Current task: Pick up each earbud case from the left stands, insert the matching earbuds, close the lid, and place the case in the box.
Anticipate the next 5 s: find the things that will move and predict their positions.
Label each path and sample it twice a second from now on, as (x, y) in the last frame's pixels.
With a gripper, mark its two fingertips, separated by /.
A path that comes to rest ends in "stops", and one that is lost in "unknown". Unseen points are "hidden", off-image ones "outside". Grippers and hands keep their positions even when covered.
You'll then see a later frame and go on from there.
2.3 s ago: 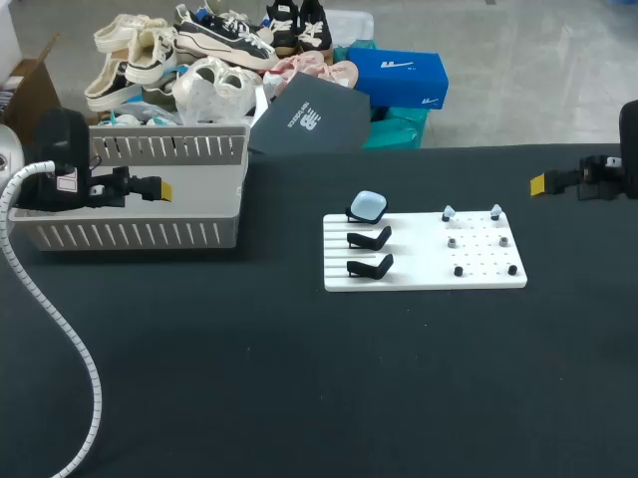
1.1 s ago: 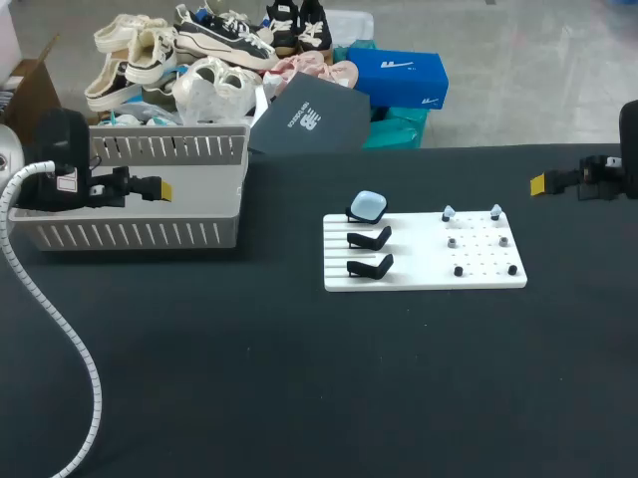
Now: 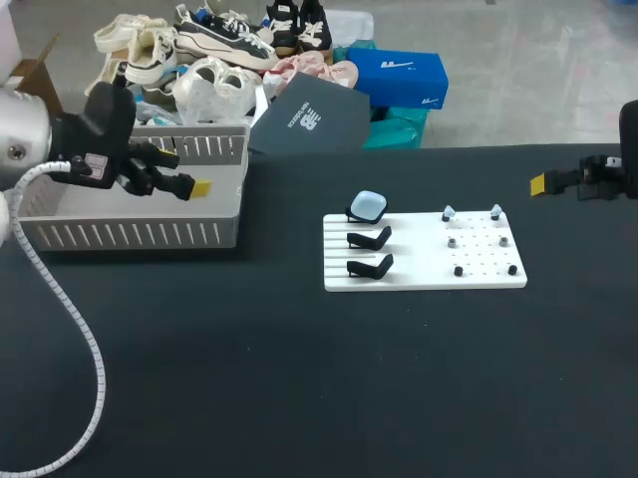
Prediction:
light blue earbud case: (368, 205) (368, 205) (368, 205) (368, 205) (368, 205) (368, 205) (368, 205) (368, 205) (368, 205) (368, 205) (362, 187)
robot's left gripper: (176, 165)/(206, 190) (228, 145)/(241, 178) (277, 151)/(286, 187) (313, 162)/(320, 198) (334, 183)/(339, 213) (344, 192)/(349, 213) (352, 194)/(355, 215) (356, 194)/(359, 213) (360, 198)/(362, 215) (363, 200)/(364, 215) (364, 200)/(365, 210)

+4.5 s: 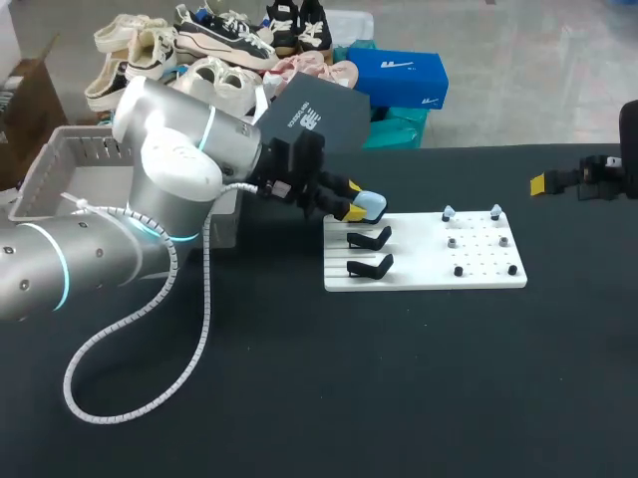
light blue earbud case: (368, 205) (362, 187) (356, 168) (357, 164) (353, 174) (365, 183) (381, 190) (391, 187) (400, 188) (403, 192) (403, 192)
robot's left gripper: (363, 200)/(364, 215) (364, 200)/(365, 210) (353, 169)/(353, 179) (353, 165)/(352, 175) (349, 175)/(349, 186) (348, 177)/(349, 187) (377, 189)/(377, 202) (392, 182)/(392, 194) (399, 190)/(399, 201) stops
robot's right gripper: (536, 190)/(579, 194) (536, 190)/(579, 194) (536, 190)/(579, 194) (536, 190)/(579, 194) (536, 190)/(579, 194) (536, 190)/(579, 194) (536, 190)/(579, 194) (500, 202)/(541, 194) (467, 205)/(508, 190) (446, 210)/(486, 195) (422, 214)/(461, 201)

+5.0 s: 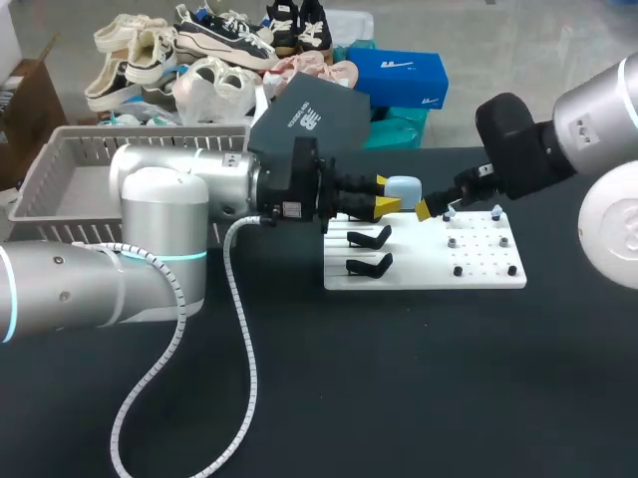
robot's right gripper: (422, 214)/(461, 201) (413, 210)/(452, 198) (410, 205)/(450, 193) (409, 201)/(449, 190) (408, 193)/(449, 183) (420, 166)/(461, 147) (469, 172)/(514, 145) (488, 203)/(536, 177) (487, 210)/(522, 193) (491, 217)/(514, 206) (490, 219)/(510, 209)

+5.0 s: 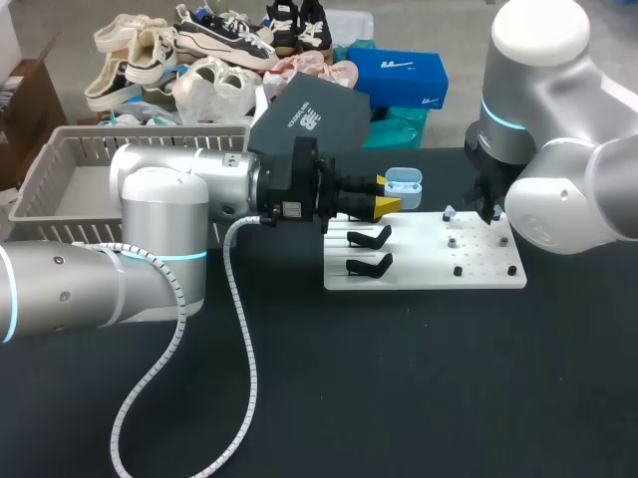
light blue earbud: (496, 211) (496, 211) hidden hidden hidden hidden hidden (452, 169) (448, 173) (443, 175) (437, 176)
robot's right gripper: (490, 219)/(510, 209) (494, 218)/(504, 213) (495, 211)/(503, 207) (499, 174)/(508, 170) (467, 163)/(476, 158) (445, 175)/(455, 171) (441, 177)/(450, 173) (447, 175)/(458, 172) (442, 184)/(453, 183) (446, 180)/(457, 179) (446, 186)/(457, 187)

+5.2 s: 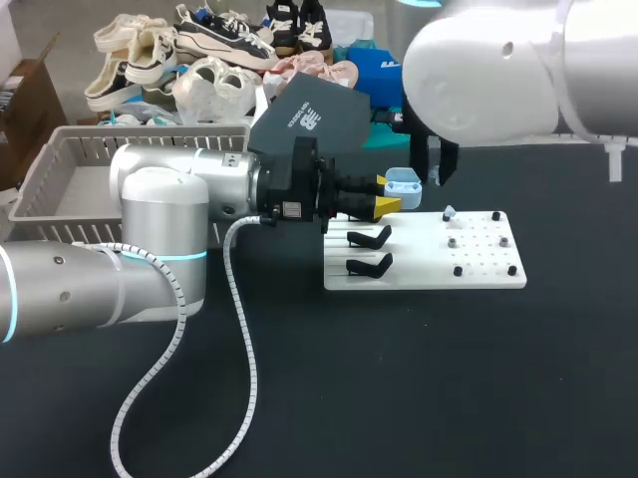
light blue earbud: (435, 176) (426, 174) (416, 172) (407, 173) (410, 178) (411, 180) (411, 182) stops
robot's right gripper: (433, 180)/(444, 181) (426, 178)/(437, 179) (417, 174)/(428, 176) (407, 179)/(417, 182) (409, 180)/(419, 184) (410, 182)/(420, 185) (410, 184)/(420, 187) (401, 180)/(424, 187) (418, 155)/(448, 165) (469, 149)/(519, 164) (468, 179)/(509, 190)

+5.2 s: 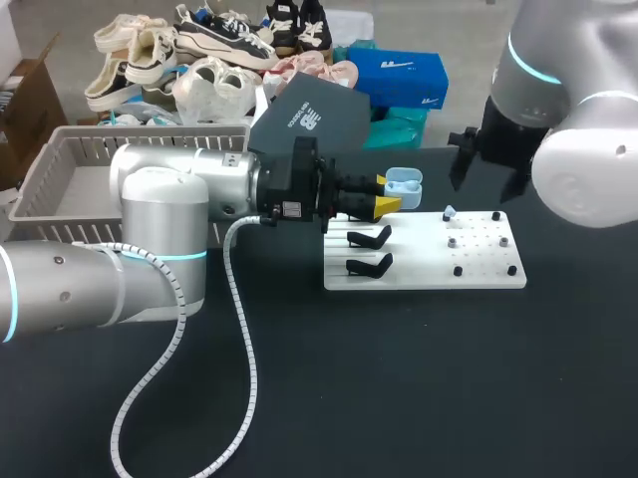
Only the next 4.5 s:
light blue earbud: (449, 212) (449, 212) (449, 212) (449, 212) (449, 212) (449, 212) (458, 197) (470, 177) (465, 159) (428, 160)
robot's right gripper: (462, 188)/(502, 198) (448, 205)/(476, 214) (441, 210)/(465, 217) (439, 211)/(462, 218) (442, 212)/(458, 217) (443, 214)/(457, 218) (446, 210)/(455, 212) (466, 182)/(475, 185) (469, 157)/(478, 160) (430, 156)/(441, 157)

